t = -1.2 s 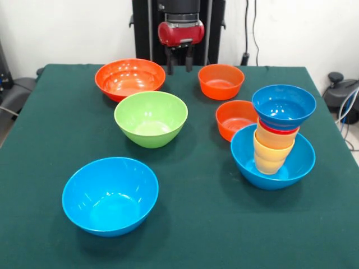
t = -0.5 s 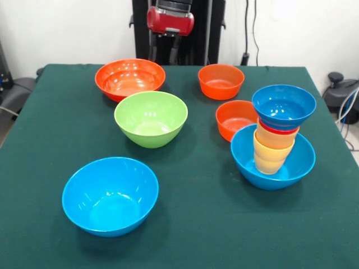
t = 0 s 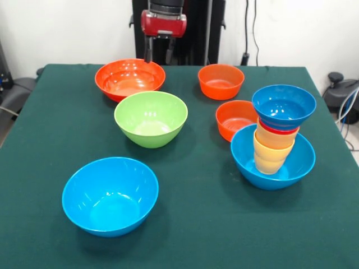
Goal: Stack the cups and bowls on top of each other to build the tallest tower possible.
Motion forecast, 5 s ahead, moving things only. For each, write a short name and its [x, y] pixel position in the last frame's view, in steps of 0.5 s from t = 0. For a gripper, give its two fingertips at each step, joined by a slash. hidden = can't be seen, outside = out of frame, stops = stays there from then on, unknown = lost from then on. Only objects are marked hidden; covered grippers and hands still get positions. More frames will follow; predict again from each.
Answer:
green bowl: [151, 119] [151, 119] [151, 119] [151, 119] [151, 119] [151, 119] [151, 119] [151, 119] [150, 119] [153, 116] [158, 106]
gripper: [169, 62]/[153, 61] [182, 62]/[167, 63] [195, 55]/[181, 56] [196, 50]/[182, 52] [193, 53]/[179, 54] [185, 59]/[170, 60] [179, 59]/[163, 59] [176, 68]/[160, 69] [177, 88]/[160, 90] [182, 100]/[165, 102] [187, 108]/[172, 111]

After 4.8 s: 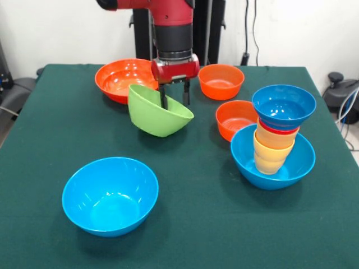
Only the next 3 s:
green bowl: [158, 112] [159, 98] [155, 97] [146, 100] [129, 108] [123, 99] [158, 95]
large orange bowl: [130, 80] [121, 77] stops
gripper: [186, 105]/[170, 108] [187, 110]/[171, 114] [183, 111]/[175, 113] [181, 110]/[174, 112] [160, 91]/[160, 91] [138, 69]/[138, 69] [140, 58]/[140, 58]

